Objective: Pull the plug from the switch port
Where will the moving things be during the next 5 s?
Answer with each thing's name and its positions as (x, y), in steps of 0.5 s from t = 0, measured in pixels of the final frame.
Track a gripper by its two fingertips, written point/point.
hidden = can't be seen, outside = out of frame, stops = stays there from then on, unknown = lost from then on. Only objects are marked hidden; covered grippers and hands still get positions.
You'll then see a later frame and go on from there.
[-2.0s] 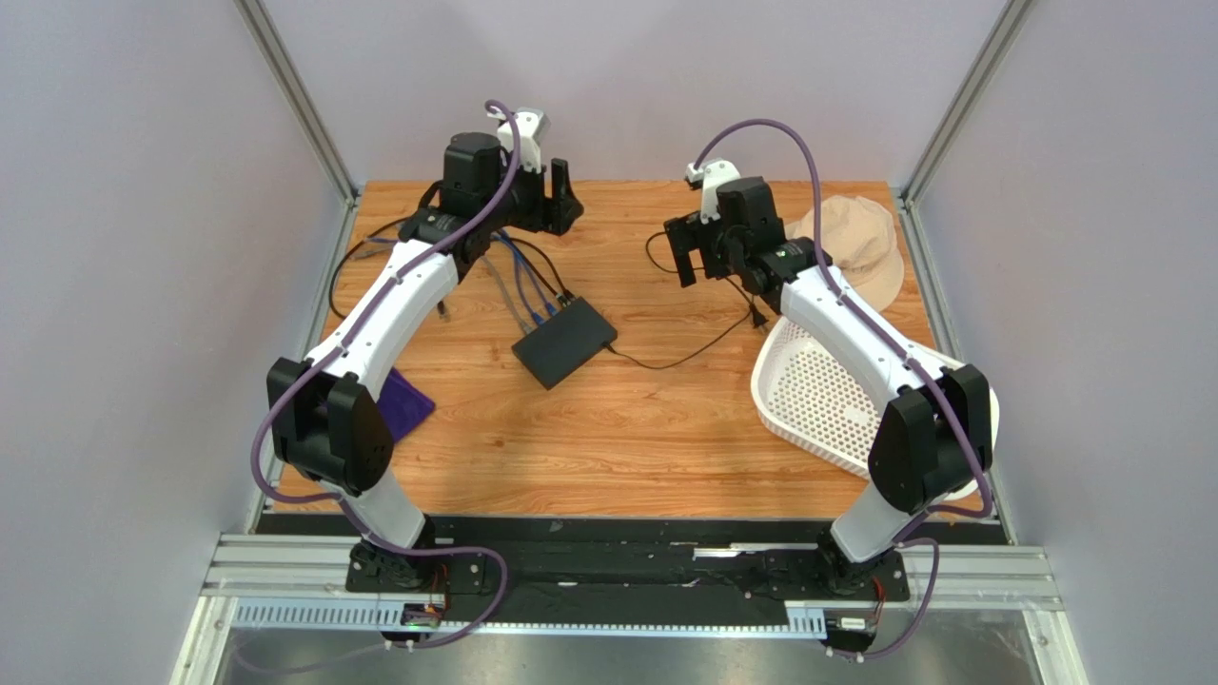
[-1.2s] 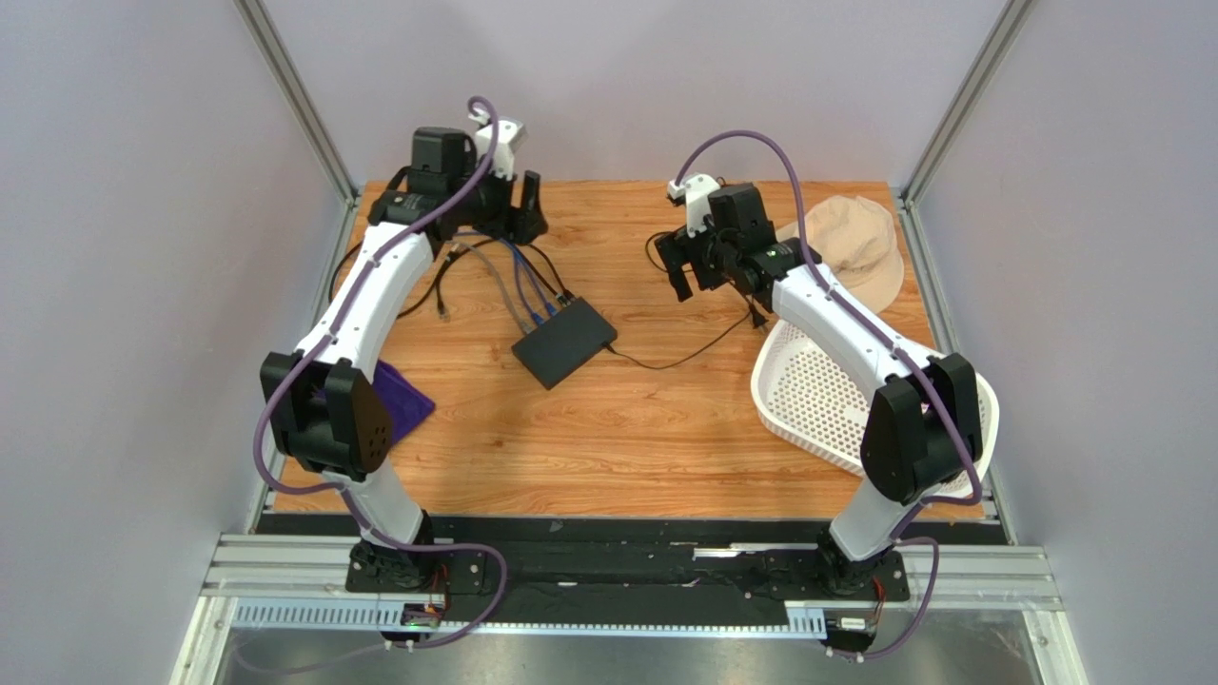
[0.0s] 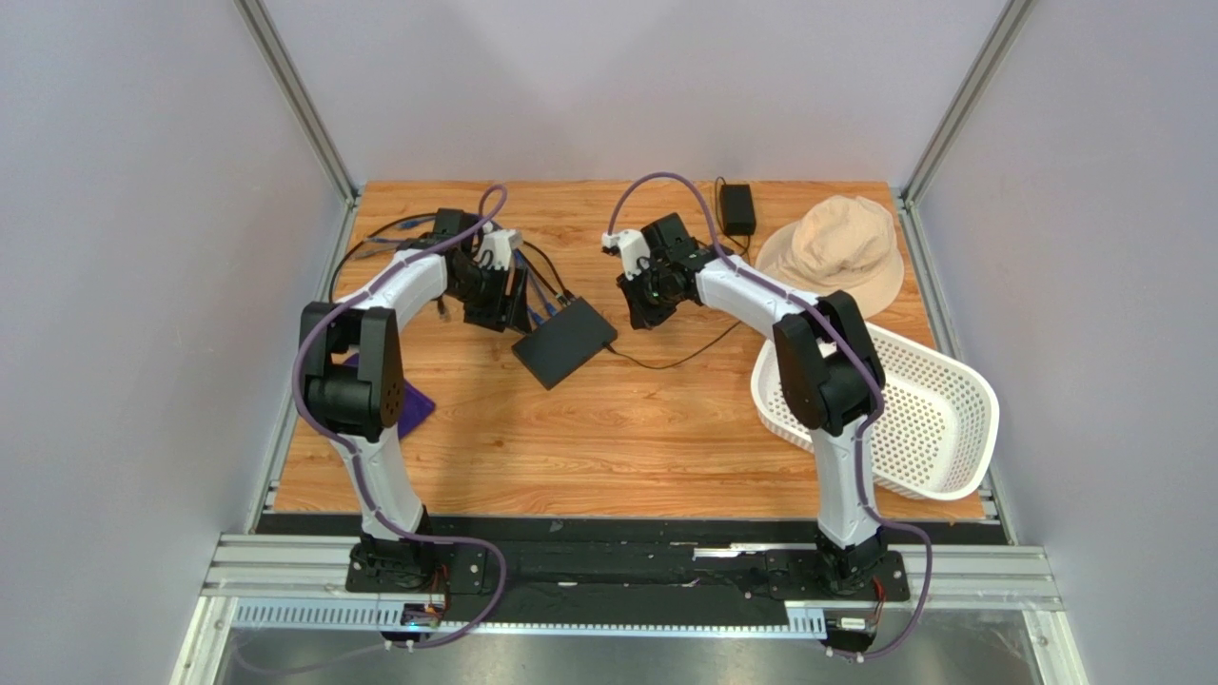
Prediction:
grey ethernet cable: (453, 257) (453, 257) (453, 257) (450, 262) (432, 300) (433, 325) stops
blue ethernet cables: (476, 251) (476, 251) (476, 251) (469, 254) (443, 288) (441, 306) stops
short black ethernet cable: (483, 255) (483, 255) (483, 255) (479, 261) (451, 302) (441, 323) stops
long black ethernet cable: (419, 240) (419, 240) (419, 240) (410, 245) (378, 283) (366, 315) stops
purple cloth: (381, 403) (373, 403) (369, 405) (369, 409) (369, 419) (374, 442) stops
robot's left gripper: (505, 329)/(529, 331) (513, 337)/(534, 338) (518, 343)/(537, 344) (519, 351)/(535, 352) (534, 365)/(550, 367) (555, 359)/(570, 363) (543, 288)/(564, 296) (548, 288)/(567, 289) (547, 307)/(565, 305) (540, 307)/(561, 304) (560, 308)/(560, 308)
robot's right gripper: (635, 325)/(635, 325) (630, 331)/(630, 331) (625, 344)/(626, 343) (619, 336)/(619, 336) (603, 311)/(603, 311) (614, 293)/(615, 293) (624, 264)/(649, 241) (629, 312)/(634, 285) (615, 315)/(616, 296) (614, 312)/(613, 305) (611, 313)/(611, 313)

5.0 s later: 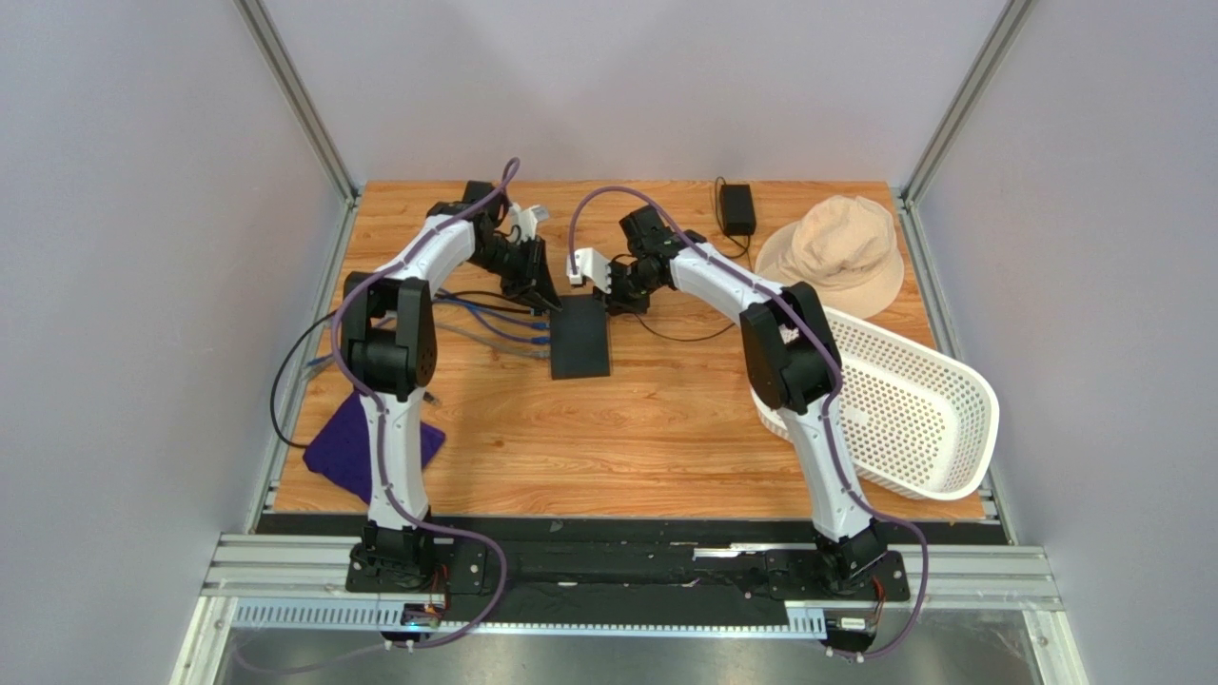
robot's left gripper: (559, 307)/(560, 307) (565, 324)/(565, 324) (565, 332)/(565, 332) (567, 332)/(567, 332) (568, 333)/(568, 333) (568, 334)/(568, 334) (568, 334)/(568, 334) (569, 334)/(569, 334) (569, 334)/(569, 334) (553, 316)/(562, 315) (510, 352)/(522, 354)
robot's right gripper: (611, 313)/(611, 313) (611, 326)/(611, 326) (611, 339)/(611, 339) (614, 332)/(614, 332) (612, 336)/(612, 336) (613, 334)/(613, 334) (618, 338)/(618, 338) (620, 344)/(620, 344) (645, 353)/(645, 353) (697, 263)/(728, 236) (605, 305)/(630, 286)

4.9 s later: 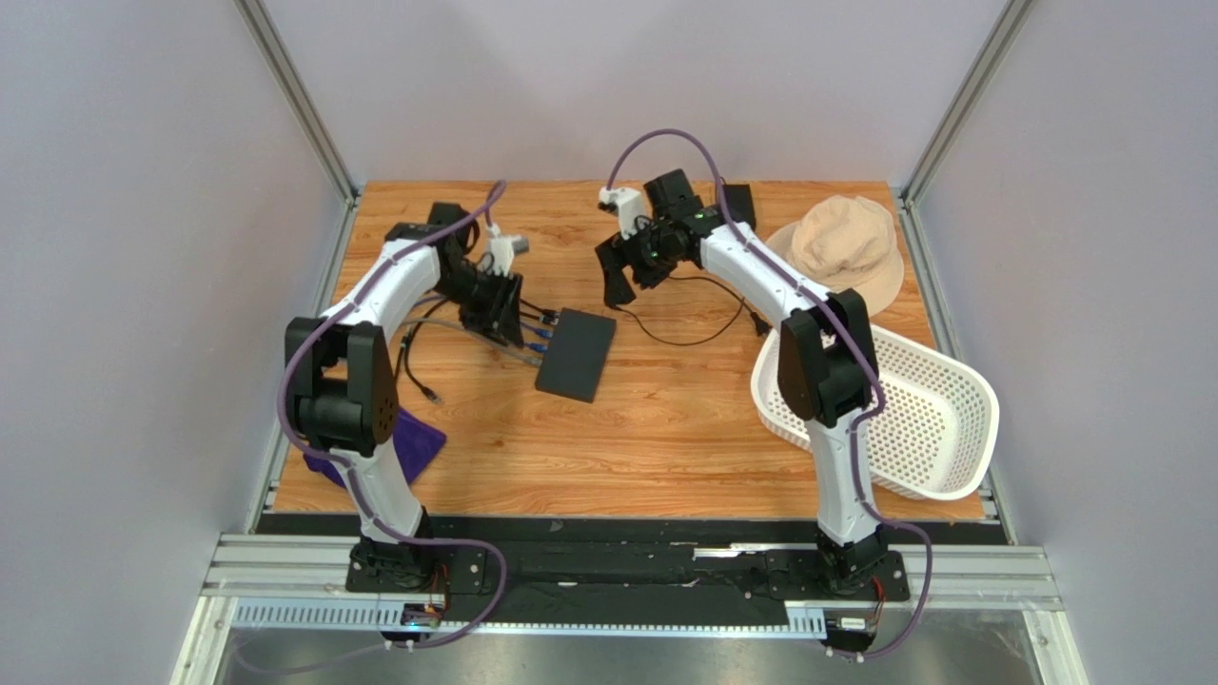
black network switch: (575, 356) (575, 356) (606, 342) (619, 337) stops
grey ethernet cable: (428, 333) (428, 333) (455, 336) stops
blue ethernet cables: (438, 310) (438, 310) (466, 310) stops
short black ethernet cable: (443, 325) (443, 325) (472, 323) (483, 322) stops
robot's left gripper: (510, 343)/(521, 345) (528, 380)/(540, 381) (576, 372)/(585, 373) (562, 350)/(571, 349) (536, 314)/(550, 314) (521, 299)/(539, 301) (506, 308)/(526, 308) (519, 324)/(539, 323) (511, 323)/(531, 322) (525, 335)/(543, 333) (560, 341)/(579, 342)
robot's right gripper: (609, 300)/(635, 280) (598, 346)/(620, 331) (616, 341)/(641, 329) (632, 321)/(658, 307) (616, 305)/(649, 285) (624, 323)/(659, 305) (597, 301)/(626, 286) (607, 299)/(635, 279) (591, 338)/(620, 315) (600, 347)/(632, 323) (605, 352)/(638, 328)

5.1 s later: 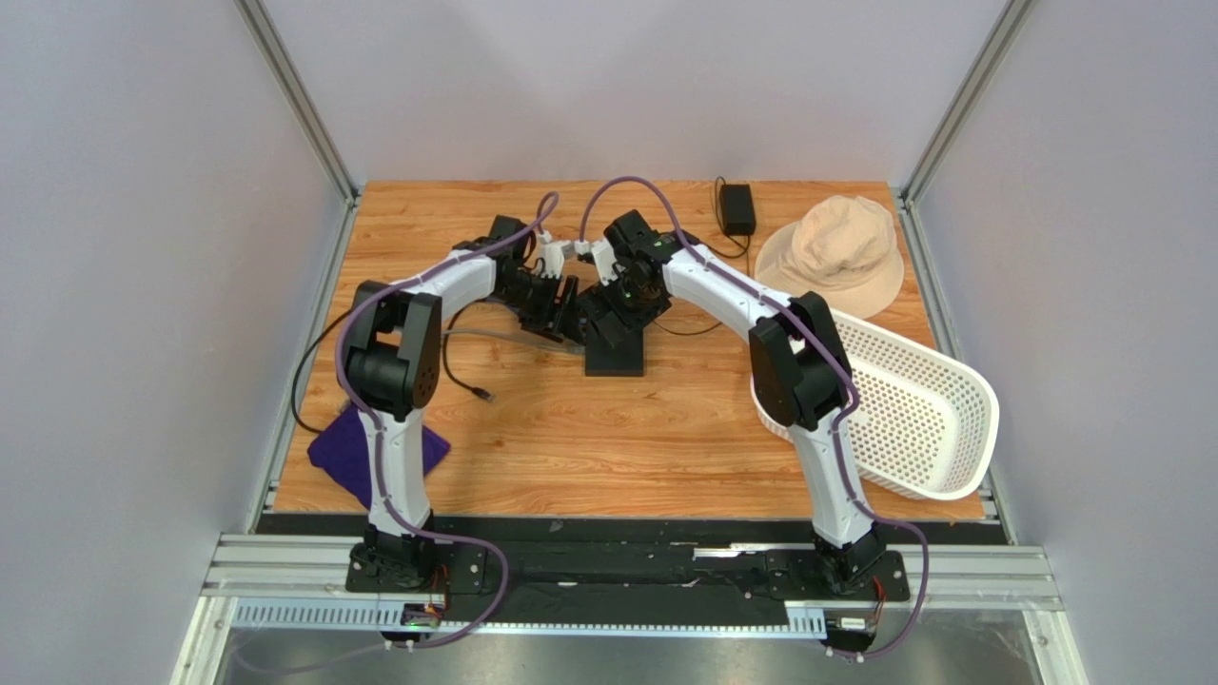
robot's left gripper: (563, 339)/(581, 341) (569, 340)/(583, 341) (570, 345)/(583, 345) (570, 345)/(582, 346) (571, 344)/(579, 346) (572, 344)/(578, 345) (538, 341)/(554, 342) (559, 329)/(572, 330) (569, 348)/(581, 348) stops

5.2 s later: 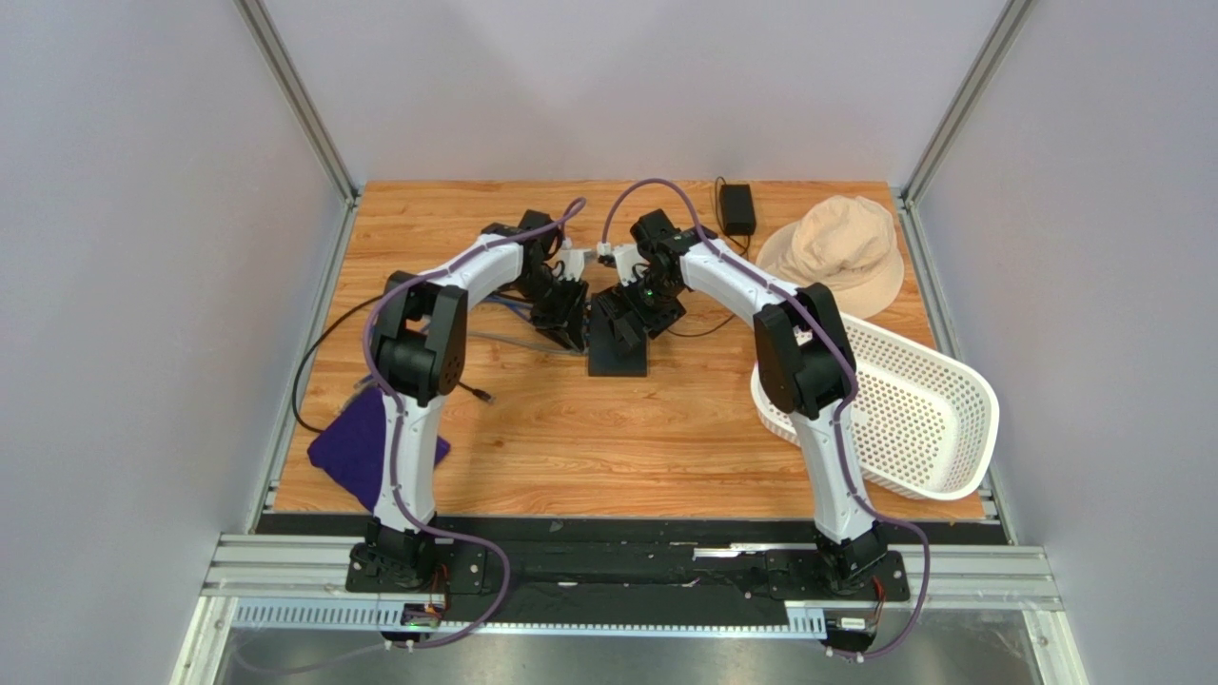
grey ethernet cable: (464, 339) (463, 340) (462, 341) (461, 342) (457, 346) (457, 346) (457, 346) (457, 346) (425, 316) (391, 239) (390, 203)
robot's left gripper: (575, 350)/(582, 350) (573, 350)/(579, 351) (572, 352)/(577, 353) (566, 352)/(571, 353) (541, 362)/(541, 362) (516, 299)/(528, 309) (512, 316)/(513, 333) (519, 348)/(519, 354) (489, 337)/(489, 337) (443, 192)/(443, 192) (461, 165)/(461, 165)
robot's right gripper: (619, 356)/(649, 337) (619, 356)/(650, 337) (620, 356)/(652, 337) (623, 360)/(655, 341) (624, 360)/(655, 341) (624, 360)/(655, 340) (653, 336)/(688, 315) (664, 318)/(700, 297) stops

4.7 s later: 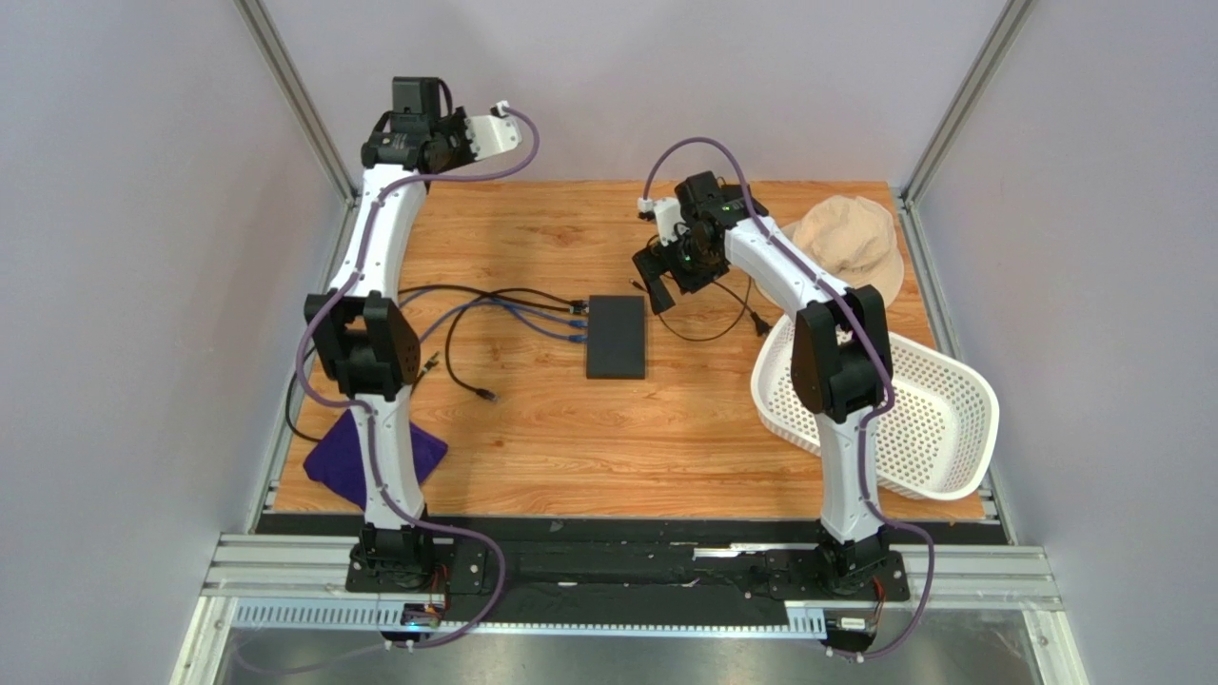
black network switch: (615, 337) (615, 337) (615, 337) (615, 337) (615, 337) (609, 352) (606, 365) (605, 367) (605, 367) (624, 361) (625, 360)
grey ethernet cable: (381, 205) (396, 202) (403, 220) (413, 223) stops
short black ethernet cable: (483, 322) (483, 322) (483, 322) (483, 322) (483, 322) (479, 327) (476, 332) (476, 333) (476, 333) (489, 349) (486, 347)
robot's left gripper: (447, 148)/(447, 148) (470, 184)/(470, 184) (475, 154)/(486, 186) (538, 213)/(557, 226) (519, 242)/(544, 244) (511, 236)/(537, 238) (527, 258)/(542, 261) (539, 350)/(539, 350) (567, 390)/(567, 390) (595, 390)/(595, 390) (594, 294)/(608, 301)
robot's right gripper: (656, 311)/(692, 289) (673, 320)/(710, 298) (671, 319)/(708, 296) (642, 299)/(674, 278) (581, 303)/(609, 280) (577, 329)/(596, 312) (598, 309)/(621, 290) (662, 349)/(662, 349) (656, 360)/(656, 360) (653, 355)/(653, 355) (652, 342)/(663, 340)

